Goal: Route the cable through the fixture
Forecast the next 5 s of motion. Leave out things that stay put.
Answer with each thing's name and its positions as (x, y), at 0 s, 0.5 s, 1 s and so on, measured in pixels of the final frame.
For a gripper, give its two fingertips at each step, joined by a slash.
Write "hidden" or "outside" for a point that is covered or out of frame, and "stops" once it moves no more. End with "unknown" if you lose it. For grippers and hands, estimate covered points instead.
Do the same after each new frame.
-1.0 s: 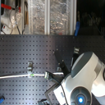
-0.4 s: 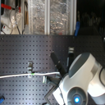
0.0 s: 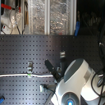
white cable with green mark: (52, 76) (52, 76) (52, 74) (52, 74) (52, 73) (52, 73) (52, 72) (52, 72) (52, 71) (51, 70) (51, 69)
robot's right gripper: (61, 78)/(62, 78) (58, 77)/(58, 76) (56, 75)/(56, 74) (55, 74)/(55, 73) (53, 73)/(53, 72) (52, 72)/(52, 71) (51, 72)/(52, 71) (52, 72)/(52, 71) (52, 72)/(52, 71) (53, 71)/(53, 69) (51, 69)/(51, 68)

